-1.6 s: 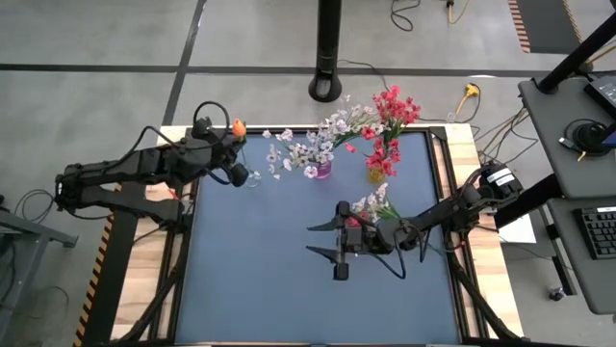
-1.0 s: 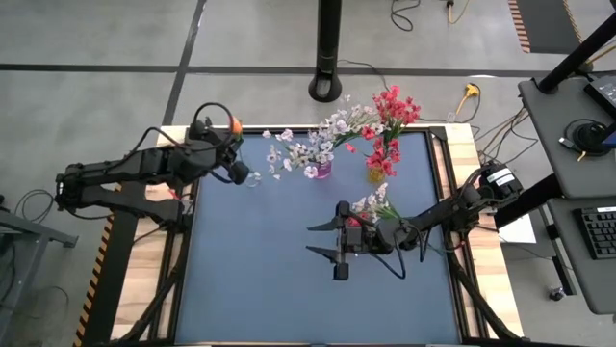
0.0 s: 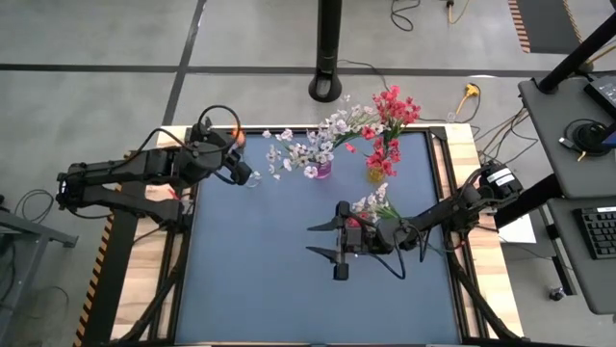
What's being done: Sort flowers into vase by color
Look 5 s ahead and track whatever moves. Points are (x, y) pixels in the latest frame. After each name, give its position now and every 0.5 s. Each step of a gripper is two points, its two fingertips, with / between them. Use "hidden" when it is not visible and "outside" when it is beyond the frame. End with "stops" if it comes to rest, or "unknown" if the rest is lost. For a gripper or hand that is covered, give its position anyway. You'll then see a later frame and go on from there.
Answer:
red flower sprig: (376, 237) (376, 237) (376, 237) (376, 237) (376, 237) (376, 237) (376, 237) (376, 237) (375, 240) (371, 241) (340, 251)
robot's left gripper: (240, 138)/(245, 143) (238, 134)/(247, 142) (247, 165)/(252, 178) (236, 188)/(242, 201) (243, 236)/(242, 250) (215, 252)/(217, 265) (231, 262)/(233, 274) (244, 263)/(246, 276) (247, 260)/(250, 272) stops
robot's right gripper: (306, 245)/(307, 230) (306, 246)/(307, 230) (308, 251)/(308, 235) (309, 263)/(308, 247) (320, 268)/(319, 255) (353, 259)/(353, 246) (379, 258)/(381, 242) (383, 249)/(386, 236) (382, 246)/(384, 240) (379, 244)/(379, 244) (340, 253)/(340, 252)

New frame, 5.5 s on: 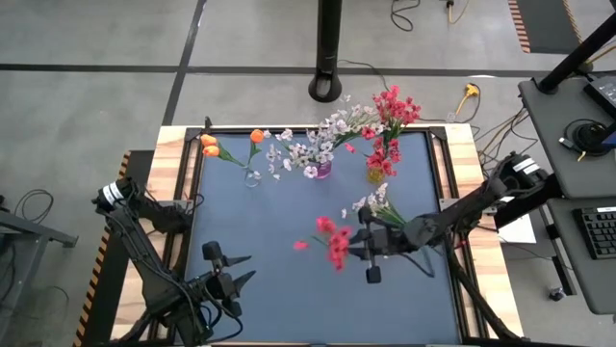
red flower sprig: (340, 246) (366, 204) (389, 168) (398, 154) (401, 140) (404, 127) (406, 119) stops
robot's right gripper: (335, 248)/(335, 247) (360, 196)/(361, 195) (382, 179)/(382, 179) (398, 159)/(398, 158) (405, 136)/(406, 136) (405, 128)/(405, 128) (403, 122)/(404, 122) stops

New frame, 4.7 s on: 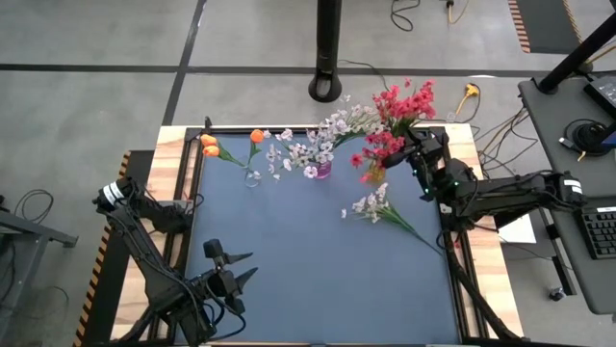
red flower sprig: (403, 120) (401, 119) (392, 129) (396, 134) (397, 138) (397, 147) (398, 154) stops
robot's right gripper: (400, 122)/(401, 122) (399, 124)/(403, 123) (395, 126)/(403, 124) (393, 132)/(404, 128) (392, 139)/(406, 134) (390, 146)/(408, 140) (388, 153)/(409, 145) (386, 162)/(407, 152) (387, 167)/(408, 157) (390, 173)/(411, 162) (390, 186)/(408, 173)

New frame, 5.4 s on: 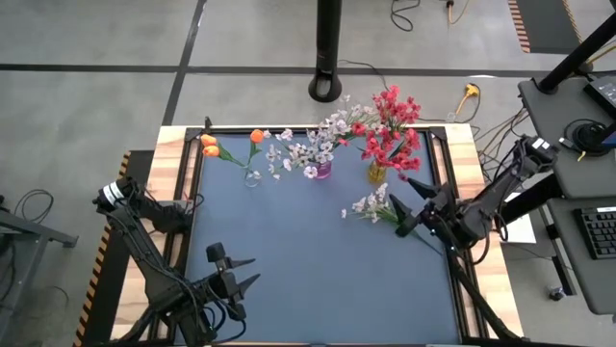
white flower sprig: (387, 215) (387, 215) (387, 215) (387, 215) (387, 215) (387, 215) (387, 215) (387, 215) (386, 216) (383, 219) (377, 227)
robot's left gripper: (255, 261)/(260, 273) (256, 262)/(260, 274) (257, 259)/(261, 271) (261, 250)/(266, 262) (263, 249)/(267, 260) (260, 257)/(264, 269) stops
robot's right gripper: (390, 194)/(407, 179) (388, 208)/(403, 192) (388, 218)/(400, 201) (373, 233)/(385, 214) (351, 239)/(361, 220) (387, 235)/(402, 218) (402, 231)/(416, 214) (399, 231)/(411, 214) (397, 233)/(409, 218) (396, 231)/(400, 226) (393, 237)/(393, 236)

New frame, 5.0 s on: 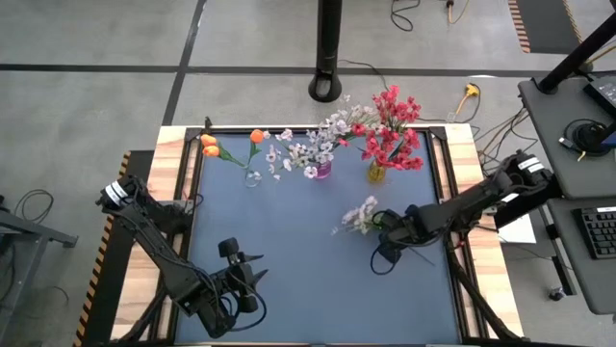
white flower sprig: (377, 227) (334, 255) (356, 264) (346, 272) (337, 276) (330, 281) (327, 280) (325, 278) (321, 274) stops
robot's left gripper: (263, 257)/(267, 268) (265, 258)/(268, 269) (282, 270)/(284, 283) (302, 266)/(303, 279) (311, 268)/(311, 282) (309, 261)/(309, 274) (308, 258)/(309, 271) (313, 262)/(313, 263) (309, 259)/(309, 259) (306, 250)/(306, 250) (304, 245)/(304, 245)
robot's right gripper: (393, 237)/(393, 236) (344, 261)/(344, 260) (342, 257)/(342, 257) (330, 267)/(330, 267) (318, 268)/(318, 267) (314, 269)/(314, 268) (312, 267)/(312, 267) (309, 268)/(309, 268) (305, 263)/(305, 252) (296, 258)/(296, 243) (292, 254)/(292, 248)

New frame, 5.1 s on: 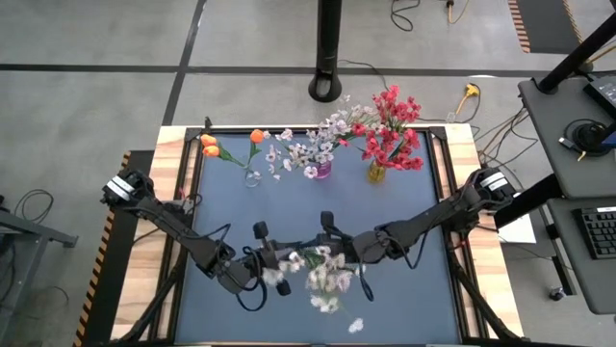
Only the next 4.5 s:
white flower sprig: (320, 271) (320, 225) (322, 180) (324, 161) (324, 159) (324, 157) stops
robot's left gripper: (303, 243)/(304, 245) (298, 235)/(304, 250) (294, 238)/(298, 254) (278, 221)/(282, 237) (267, 207)/(272, 223) stops
robot's right gripper: (292, 252)/(292, 250) (302, 228)/(302, 228) (312, 174)/(313, 174) (319, 158)/(320, 157) (317, 154)/(318, 153) stops

